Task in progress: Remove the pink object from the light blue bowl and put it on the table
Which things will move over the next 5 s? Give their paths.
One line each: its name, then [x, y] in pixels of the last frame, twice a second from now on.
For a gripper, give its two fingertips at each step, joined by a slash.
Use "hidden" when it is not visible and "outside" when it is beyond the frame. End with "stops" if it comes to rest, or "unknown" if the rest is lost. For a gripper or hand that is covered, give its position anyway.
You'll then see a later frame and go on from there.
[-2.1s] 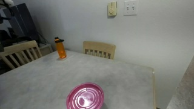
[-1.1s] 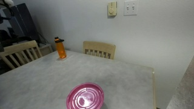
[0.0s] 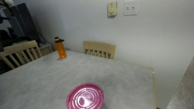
black two-finger gripper: outside outside outside outside outside [3, 61]/[10, 56] [17, 64]/[27, 60] [32, 68]/[44, 64] [43, 78]/[61, 73] [50, 91]/[72, 85] [53, 95]/[74, 92]

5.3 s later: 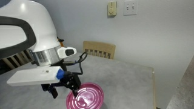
pink plastic plate: [85, 97] [85, 97] [85, 97] [85, 97] [86, 97] [87, 97] [91, 96] [93, 95] [94, 90] [91, 81] [82, 70]
black two-finger gripper: [55, 98]/[76, 97] [60, 97]/[79, 96] [64, 95]/[82, 96] [67, 95]/[85, 96] [68, 96]/[84, 98] [71, 96]/[82, 98] [74, 95]/[80, 96] [76, 93]/[79, 93] [77, 86]/[80, 87] [76, 76]/[79, 77] [69, 67]/[71, 67]

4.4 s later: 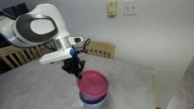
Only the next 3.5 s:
pink plastic plate: [93, 83] [84, 72] [73, 65] [68, 68] [66, 71] stops
black two-finger gripper: [78, 78]/[80, 79] [70, 69]/[72, 69] [60, 64]/[63, 64] [56, 66]/[58, 66] [56, 68]/[58, 69] [57, 70]/[58, 70] [55, 67]/[60, 68] [53, 65]/[60, 67]

